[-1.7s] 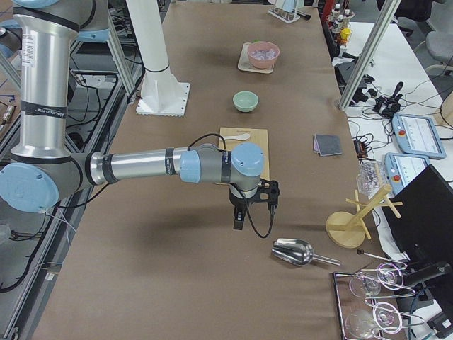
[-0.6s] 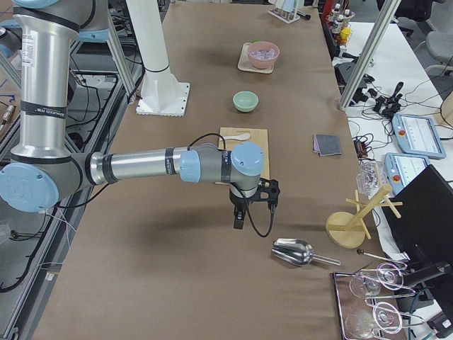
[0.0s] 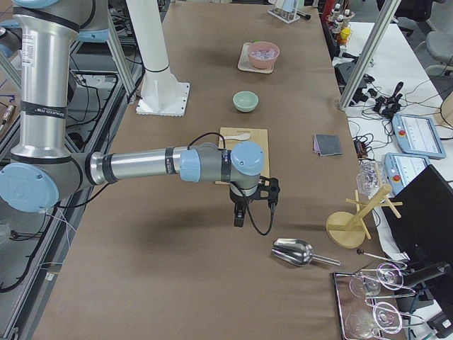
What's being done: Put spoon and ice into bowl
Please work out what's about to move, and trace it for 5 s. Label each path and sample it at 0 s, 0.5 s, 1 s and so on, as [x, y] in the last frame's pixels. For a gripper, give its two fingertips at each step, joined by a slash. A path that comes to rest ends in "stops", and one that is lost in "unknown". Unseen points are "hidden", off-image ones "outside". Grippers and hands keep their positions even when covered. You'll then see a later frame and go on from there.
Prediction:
robot's left gripper: outside outside outside outside outside/[267, 2] [268, 10]/[268, 15] [264, 29]/[265, 34] [260, 43]/[262, 49] [260, 50]/[262, 55] stops
robot's right gripper: [241, 199]/[239, 223] [241, 199]/[239, 222] [241, 199]/[238, 223] [243, 196]/[241, 220] [249, 180]/[249, 203] [249, 174]/[250, 197] [248, 173]/[249, 197] stops

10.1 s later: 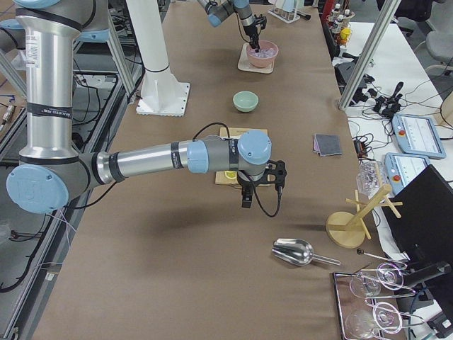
robot's left gripper: [255, 53]/[255, 56] [255, 53]/[255, 56] [255, 53]/[254, 56] [255, 54]/[255, 56] [255, 55]/[255, 55] [255, 55]/[255, 55] [255, 54]/[255, 55] [259, 49]/[258, 54] [268, 48]/[267, 53] stops

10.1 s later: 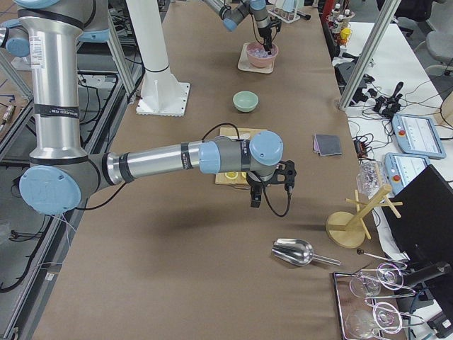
clear ice cube: [260, 55] [260, 55] [260, 55] [260, 55] [260, 55] [260, 55] [260, 55] [260, 55] [262, 52] [265, 44] [269, 42]
robot's left gripper: [268, 52]/[267, 58] [267, 53]/[266, 58] [267, 55]/[267, 55] [266, 54]/[266, 56] [264, 49]/[263, 54] [261, 48]/[259, 55] [259, 52]/[257, 60] [260, 54]/[258, 61] [259, 54]/[257, 60] [260, 47]/[258, 52] [270, 37]/[269, 42]
robot's right gripper: [255, 178]/[254, 202] [256, 177]/[255, 201] [256, 177]/[255, 201] [256, 177]/[255, 201] [256, 177]/[255, 201] [256, 177]/[255, 201] [256, 177]/[255, 201] [257, 177]/[255, 200] [257, 176]/[256, 200] [256, 176]/[255, 200] [261, 169]/[260, 193]

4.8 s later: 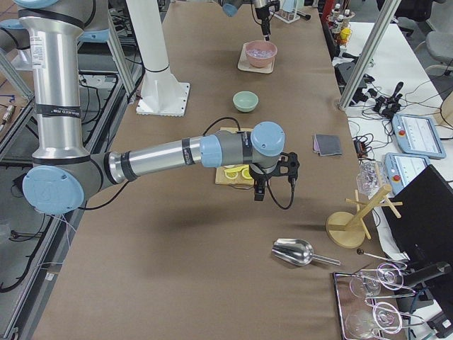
clear ice cube: [268, 40] [271, 45] [274, 50] hidden hidden hidden hidden hidden hidden hidden hidden
robot's left gripper: [266, 39]/[265, 44] [275, 36]/[275, 40] [266, 60]/[267, 63] [256, 81]/[257, 85] [254, 91]/[255, 97] [250, 94]/[251, 100] [249, 90]/[250, 97] [249, 72]/[248, 79] [258, 51]/[254, 59] stops
robot's right gripper: [259, 172]/[258, 196] [260, 164]/[260, 188] [260, 154]/[259, 177] [256, 134]/[254, 153] [249, 127]/[248, 144] [243, 125]/[243, 141] [240, 124]/[240, 139] [235, 121]/[235, 135] [235, 123]/[236, 136] [233, 128]/[235, 141] [233, 134]/[234, 144]

